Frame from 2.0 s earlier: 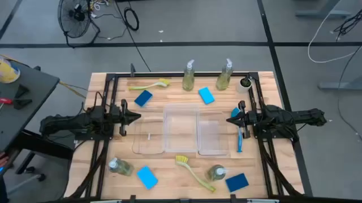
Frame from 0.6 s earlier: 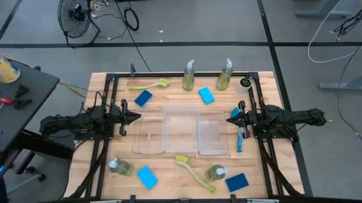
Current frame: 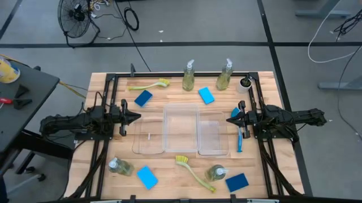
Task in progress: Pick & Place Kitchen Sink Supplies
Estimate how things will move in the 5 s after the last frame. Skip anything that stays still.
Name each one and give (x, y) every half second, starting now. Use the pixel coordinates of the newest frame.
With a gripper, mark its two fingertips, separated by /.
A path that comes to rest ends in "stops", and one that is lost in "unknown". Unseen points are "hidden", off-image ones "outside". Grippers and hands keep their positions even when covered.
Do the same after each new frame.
robot's left gripper: (141, 115)/(141, 116) (141, 115)/(141, 116) (141, 115)/(141, 116) (141, 115)/(141, 116) (141, 115)/(141, 116) (141, 115)/(141, 116) (141, 115)/(141, 116) (135, 111)/(134, 111) (123, 108)/(123, 108) (112, 102)/(112, 102) (97, 96)/(97, 96)
robot's right gripper: (226, 121)/(226, 120) (226, 121)/(226, 120) (226, 121)/(226, 120) (226, 121)/(226, 120) (226, 121)/(226, 120) (226, 121)/(226, 120) (228, 119)/(227, 119) (233, 107)/(233, 107) (239, 102)/(239, 102) (247, 98)/(247, 98) (254, 94)/(254, 94)

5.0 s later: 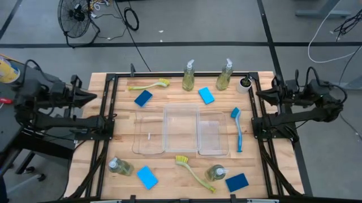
robot's right gripper: (254, 94)/(254, 94) (255, 95)/(255, 95) (255, 95)/(255, 95) (255, 102)/(255, 101) (254, 103)/(254, 102) (253, 98)/(253, 97) (253, 93)/(253, 92) (253, 86)/(253, 85) (253, 83)/(253, 82) (240, 85)/(241, 84) (233, 78)/(238, 72)

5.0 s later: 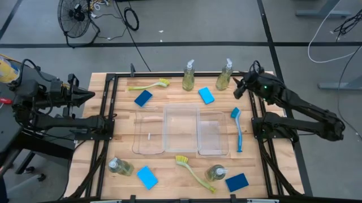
robot's right gripper: (233, 78)/(238, 72) (228, 76)/(237, 69) (226, 71)/(236, 66) (224, 68)/(233, 64) (223, 67)/(232, 63) (224, 66)/(231, 63) (225, 66)/(228, 64) (225, 66)/(228, 64) (226, 65)/(229, 63) (226, 65)/(229, 63) (225, 60)/(227, 57)

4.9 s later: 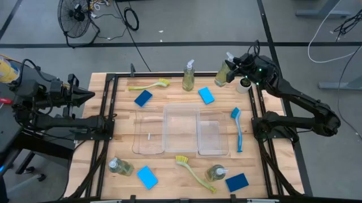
clear soap pump bottle: (224, 72) (216, 76) (207, 81) (197, 91) (186, 105) (181, 110) (179, 112) (176, 113) stops
robot's right gripper: (225, 60)/(228, 58) (221, 63)/(223, 60) (210, 71)/(211, 67) (197, 80)/(198, 76) (183, 99)/(183, 95) (177, 103)/(177, 99) (177, 106)/(177, 102) (172, 108)/(173, 104) (169, 107)/(169, 103) (169, 107)/(169, 103) (169, 109)/(170, 101)

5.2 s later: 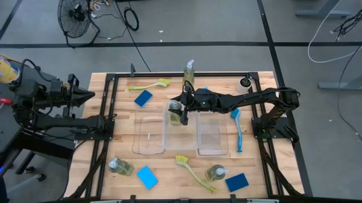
robot's right gripper: (169, 110)/(171, 100) (176, 107)/(178, 97) (186, 92)/(188, 82) (192, 76)/(197, 67) (195, 78)/(200, 70) (194, 82)/(199, 73) (193, 77)/(200, 68) (190, 75)/(197, 66) (188, 74)/(195, 65) (184, 72)/(192, 63) (185, 71)/(191, 65)

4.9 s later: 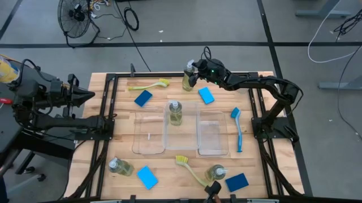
clear soap pump bottle: (188, 77) (188, 77) (190, 75) (191, 73) (195, 72) (197, 82) (195, 95) (193, 104) (190, 107) (189, 109) (188, 112)
robot's right gripper: (185, 71)/(191, 64) (186, 69)/(189, 66) (187, 69)/(189, 67) (190, 64)/(193, 62) (197, 62)/(199, 60) (200, 76)/(201, 72) (199, 88)/(200, 84) (193, 100)/(193, 96) (188, 104)/(188, 100) stops

